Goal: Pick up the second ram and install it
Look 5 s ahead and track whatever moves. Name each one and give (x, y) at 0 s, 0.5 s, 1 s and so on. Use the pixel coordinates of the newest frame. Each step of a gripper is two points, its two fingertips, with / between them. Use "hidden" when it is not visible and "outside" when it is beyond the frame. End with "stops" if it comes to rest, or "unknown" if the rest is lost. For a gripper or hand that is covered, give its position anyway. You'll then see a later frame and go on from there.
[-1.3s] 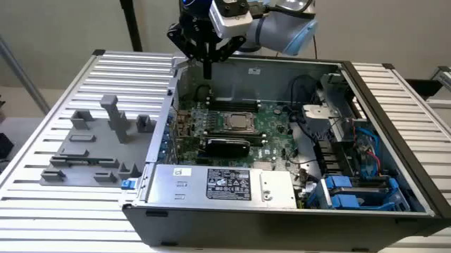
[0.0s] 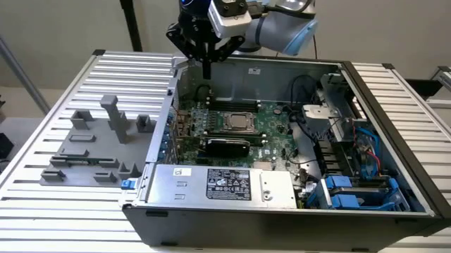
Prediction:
gripper: (207, 77)/(207, 77) (197, 78)/(197, 78) (185, 78)/(185, 78) (173, 78)/(173, 78) (160, 78)/(160, 78) (147, 79)/(147, 79) (134, 80)/(134, 80) (122, 82)/(122, 82) (111, 85)/(111, 85) (100, 89)/(100, 89) (88, 92)/(88, 92)

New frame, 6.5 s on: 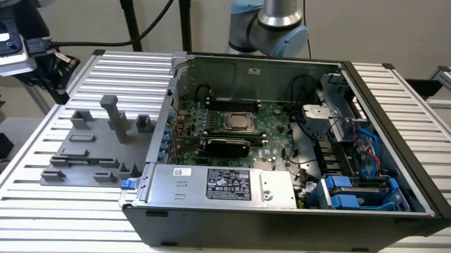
gripper: (65, 103)/(65, 103) (66, 106)/(66, 106) (66, 106)/(66, 106) (66, 106)/(66, 106) (66, 106)/(66, 106) (66, 108)/(66, 108) (67, 110)/(67, 110) (67, 111)/(67, 111) (67, 112)/(67, 112) stops

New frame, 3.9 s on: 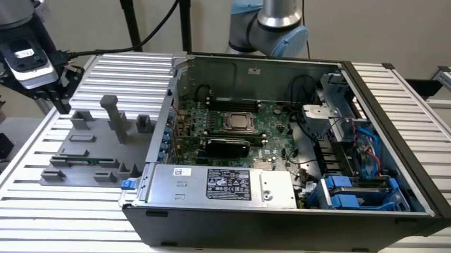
gripper: (67, 112)/(67, 112) (68, 113)/(68, 113) (68, 115)/(68, 115) (69, 116)/(69, 116) (69, 117)/(69, 117) (69, 118)/(69, 118) (70, 120)/(70, 120) (70, 121)/(70, 121) stops

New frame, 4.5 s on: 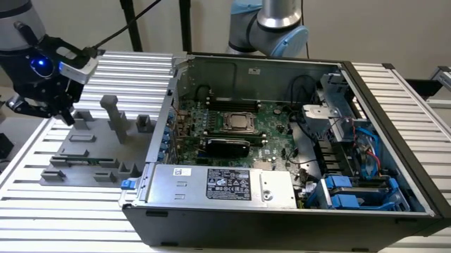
gripper: (71, 123)/(71, 123) (71, 124)/(71, 124) (71, 125)/(71, 125) (71, 127)/(71, 127) (71, 128)/(71, 128) (71, 129)/(71, 129) (71, 130)/(71, 130) (71, 131)/(71, 131) (69, 136)/(69, 136) (77, 120)/(57, 152) (80, 123)/(61, 155)

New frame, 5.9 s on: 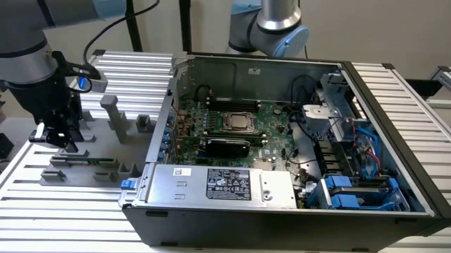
gripper: (83, 128)/(66, 160) (85, 131)/(69, 162) (87, 133)/(71, 165) (88, 136)/(72, 168) (89, 137)/(74, 169) (90, 138)/(75, 170) (91, 139)/(75, 170) (92, 139)/(77, 171) (93, 140)/(78, 172) stops

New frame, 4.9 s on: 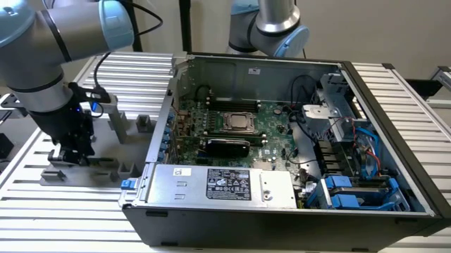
gripper: (94, 142)/(79, 173) (94, 143)/(79, 174) (94, 143)/(80, 174) (94, 143)/(79, 174) (93, 143)/(79, 174) (89, 161)/(89, 161) stops

